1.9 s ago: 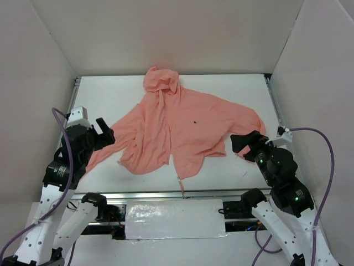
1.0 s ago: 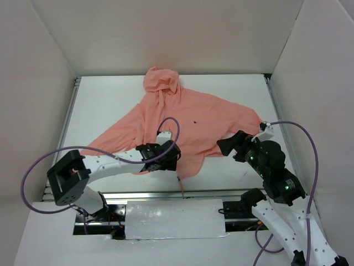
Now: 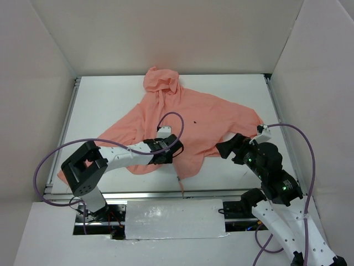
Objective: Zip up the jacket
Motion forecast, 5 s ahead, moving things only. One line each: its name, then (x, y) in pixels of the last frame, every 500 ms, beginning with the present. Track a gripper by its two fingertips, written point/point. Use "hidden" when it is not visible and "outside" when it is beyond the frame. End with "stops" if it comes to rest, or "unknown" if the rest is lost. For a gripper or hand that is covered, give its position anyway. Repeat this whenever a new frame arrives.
salmon pink hooded jacket: (171, 126) (171, 126) (171, 126) (171, 126) (171, 126) (171, 126) (171, 126) (171, 128) (170, 133) stops
robot's left gripper: (157, 157)/(167, 158) (159, 159)/(168, 159) (159, 157)/(170, 159) (162, 157)/(171, 158) (161, 158)/(169, 159) (161, 161)/(168, 162) (167, 161)/(167, 161) (170, 158)/(170, 158) (177, 163)/(177, 163) (178, 162)/(178, 162) (174, 161)/(180, 162)
robot's right gripper: (217, 144)/(231, 148) (217, 144)/(231, 148) (216, 145)/(230, 149) (215, 145)/(230, 149) (214, 146)/(229, 150) (214, 146)/(229, 150) (213, 147)/(228, 151) (199, 151)/(211, 154) (178, 154)/(185, 157) (175, 154)/(175, 154) (174, 153)/(174, 153)

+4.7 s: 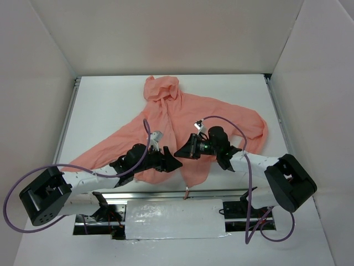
robot's left gripper: (174, 161)/(182, 164) (174, 161)/(179, 163) (174, 165)/(179, 167) (175, 165)/(179, 166) (173, 163)/(177, 165) (176, 164)/(178, 165) (177, 164)/(177, 164) (176, 164)/(176, 164) (172, 165)/(172, 165) (169, 166)/(169, 166) (162, 165)/(162, 165)
robot's right gripper: (174, 154)/(174, 154) (175, 155)/(175, 155) (175, 154)/(175, 154) (175, 154)/(175, 154) (175, 155)/(175, 155) (174, 155)/(174, 155) (174, 155)/(174, 155) (173, 155)/(173, 155) (171, 155)/(175, 156) (172, 160)/(174, 160) (178, 170)/(186, 167)

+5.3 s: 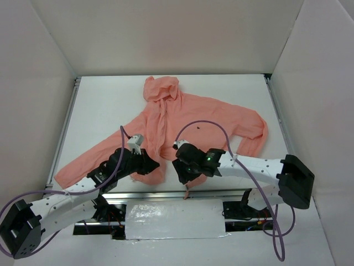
robot's left gripper: (158, 164)/(158, 164) (156, 165)/(156, 165) (155, 164)/(155, 164) (145, 163)/(145, 163) (144, 162)/(144, 162) (147, 164)/(147, 164) (149, 164)/(149, 164) (150, 163)/(150, 163) (150, 163)/(150, 163) (152, 164)/(152, 164) (162, 159)/(162, 159)
robot's right gripper: (180, 180)/(189, 175) (182, 179)/(191, 173) (173, 186)/(181, 181) (157, 159)/(165, 160) (165, 167)/(172, 165) (176, 175)/(184, 171) (177, 178)/(185, 173) (175, 181)/(182, 176) (174, 180)/(175, 179) (177, 174)/(177, 174) (176, 156)/(176, 156)

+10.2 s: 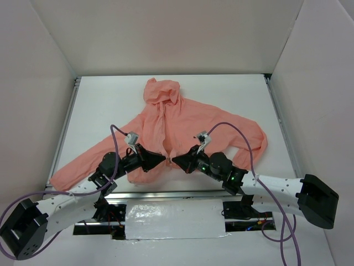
robot's left gripper: (165, 156)/(165, 156) (165, 157)/(165, 157) (166, 158)/(166, 158) (168, 163)/(168, 163) (168, 166)/(168, 166) (169, 168)/(169, 168) (170, 170)/(170, 170) stops
robot's right gripper: (173, 158)/(173, 158) (173, 157)/(173, 157) (173, 154)/(173, 154) (173, 154)/(173, 154) (171, 159)/(171, 159) (171, 160)/(176, 158) (171, 158)/(183, 154) (173, 177)/(183, 171) (171, 183)/(179, 177) (167, 180)/(175, 174) (166, 179)/(172, 174)

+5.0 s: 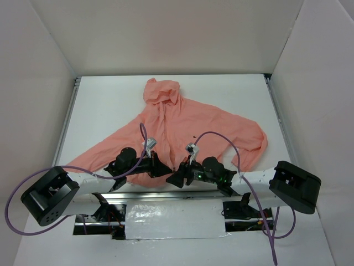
robot's right gripper: (166, 179)/(172, 174) (167, 179)/(171, 176) (170, 177)/(170, 177) (171, 178)/(171, 178) (171, 178)/(171, 178) (171, 175)/(171, 175) (170, 171)/(170, 171) (171, 169)/(171, 169) (169, 168)/(169, 168) (170, 168)/(170, 168) (172, 159)/(172, 159)

